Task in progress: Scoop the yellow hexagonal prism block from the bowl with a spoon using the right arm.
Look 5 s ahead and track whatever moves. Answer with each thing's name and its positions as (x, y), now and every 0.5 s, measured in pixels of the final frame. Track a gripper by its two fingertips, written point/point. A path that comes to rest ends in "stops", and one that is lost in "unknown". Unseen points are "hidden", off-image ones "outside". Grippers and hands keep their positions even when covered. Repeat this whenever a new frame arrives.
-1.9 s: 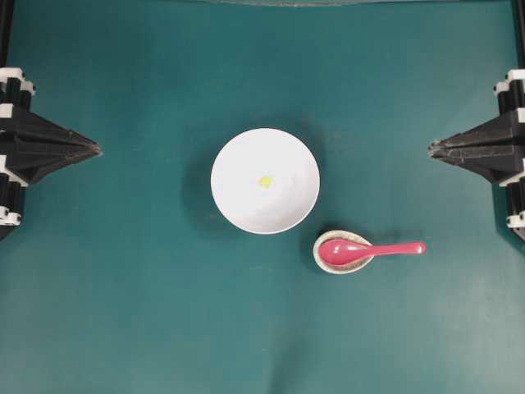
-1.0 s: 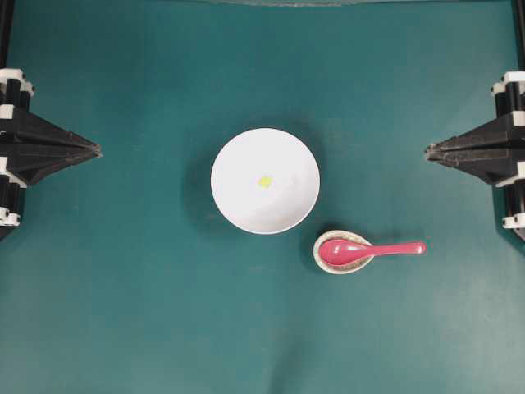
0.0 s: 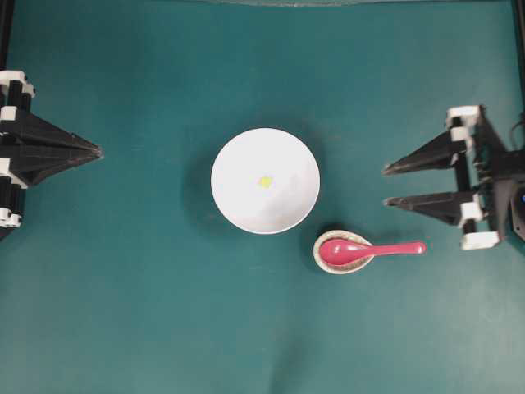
robot's right gripper: (397, 213)/(391, 159) (384, 240)/(380, 193) (385, 262)/(383, 219) (388, 269)/(386, 226) (387, 262)/(386, 226) (387, 267)/(384, 231) stops

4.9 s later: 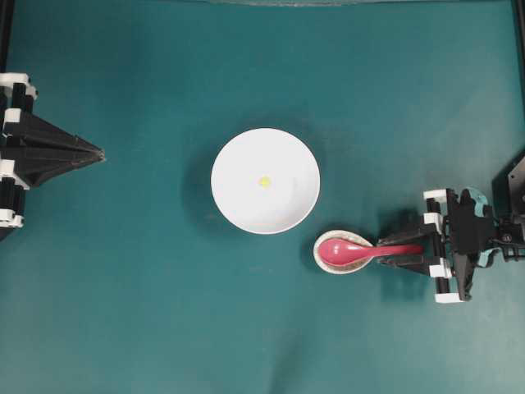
red spoon: (363, 251) (362, 252) (362, 252) (362, 252) (362, 252) (358, 233) (346, 186) (332, 162) (307, 172) (296, 172) (296, 172)
robot's right gripper: (388, 270)/(385, 233) (388, 270)/(384, 234) (387, 270)/(384, 234) (385, 269)/(382, 233) (384, 266)/(382, 237) (385, 254)/(381, 222) (377, 193)/(374, 159) (358, 174)/(357, 142) (334, 182)/(332, 152) (318, 182)/(320, 153) (329, 182)/(334, 154)

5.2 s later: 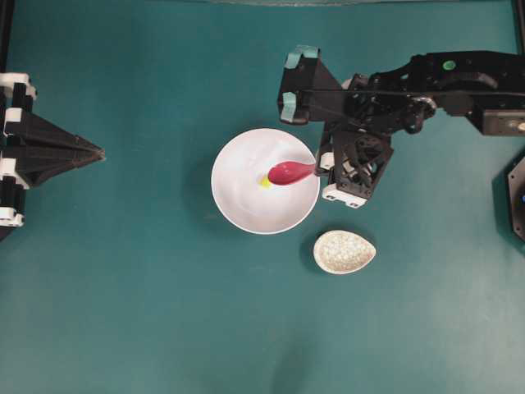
red spoon: (299, 172) (299, 180) (295, 180) (281, 179) (266, 177) (261, 175) (256, 174) (258, 162) (266, 148) (280, 138) (293, 131)
yellow hexagonal block: (265, 181) (265, 181) (264, 181) (250, 177) (235, 174) (233, 173) (232, 173) (231, 161) (238, 147) (253, 138) (267, 128)
robot's right gripper: (325, 181)/(330, 154) (324, 189)/(328, 162) (322, 192)/(327, 166) (304, 190)/(309, 164) (286, 184)/(291, 158) (279, 183)/(284, 156) (273, 179)/(278, 153) (274, 169)/(279, 142) (287, 157)/(292, 126) (306, 150)/(309, 118) (324, 144)/(327, 110)

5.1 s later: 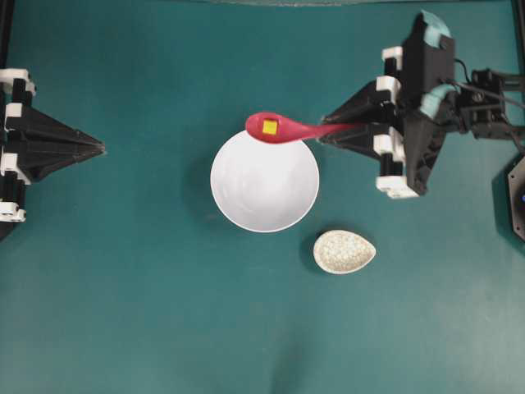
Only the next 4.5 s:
red spoon: (295, 130) (303, 142) (309, 149) stops
yellow hexagonal block: (270, 126) (277, 139) (281, 147) stops
robot's right gripper: (326, 149)/(329, 114) (333, 159)/(335, 126) (335, 165)/(337, 132) stops

